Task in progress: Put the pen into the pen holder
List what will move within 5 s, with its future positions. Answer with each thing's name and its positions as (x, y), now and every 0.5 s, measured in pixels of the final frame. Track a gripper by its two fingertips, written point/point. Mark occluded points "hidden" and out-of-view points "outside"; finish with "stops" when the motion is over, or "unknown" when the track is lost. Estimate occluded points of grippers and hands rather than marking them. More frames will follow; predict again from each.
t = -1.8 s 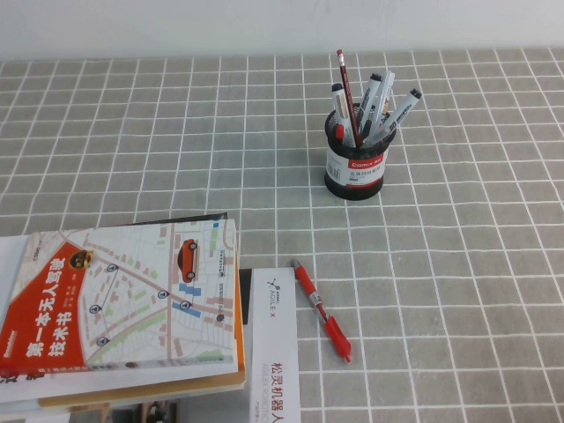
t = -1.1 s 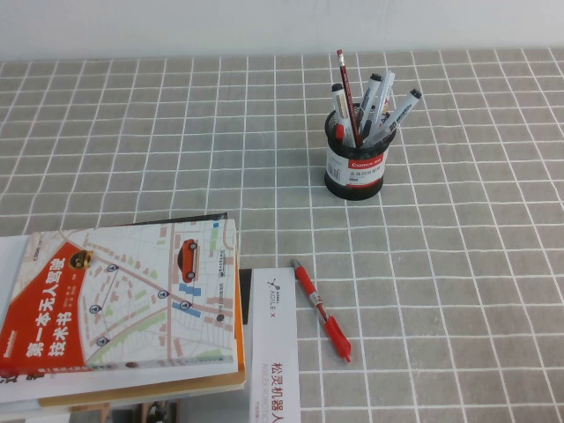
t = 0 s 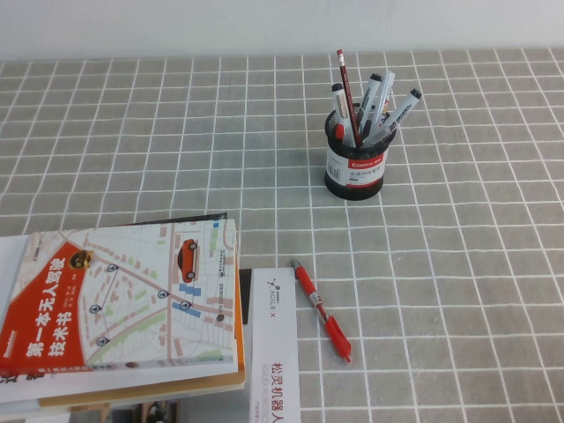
robot's right gripper: outside outside outside outside outside outside outside outside (557, 320)/(557, 320) (465, 246)/(465, 246) (340, 269)/(355, 256)

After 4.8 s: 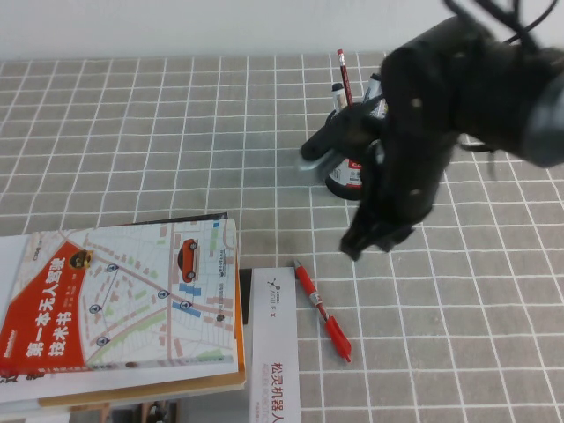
red pen: (323, 312) (323, 312) (325, 311) (335, 260) (350, 139) (379, 69) (365, 87) (365, 143) stops
robot's right gripper: (384, 241)/(386, 240) (323, 295)/(341, 281) (313, 313)/(325, 301) (316, 298)/(321, 293) (315, 146)/(322, 142) (362, 41)/(369, 39) (357, 59)/(365, 57) (368, 36)/(384, 32) outside outside outside

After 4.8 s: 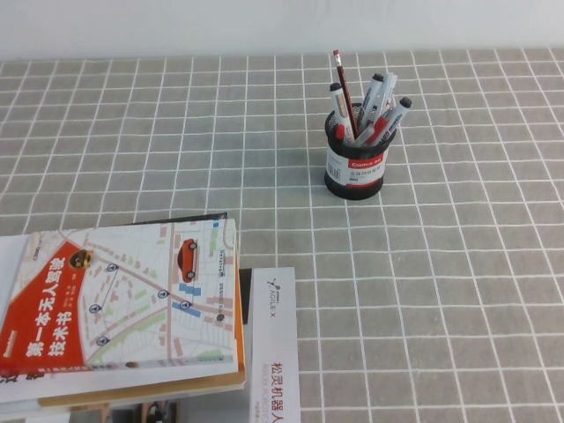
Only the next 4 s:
robot's right gripper: outside (542, 233)/(542, 233) outside outside outside outside outside outside outside

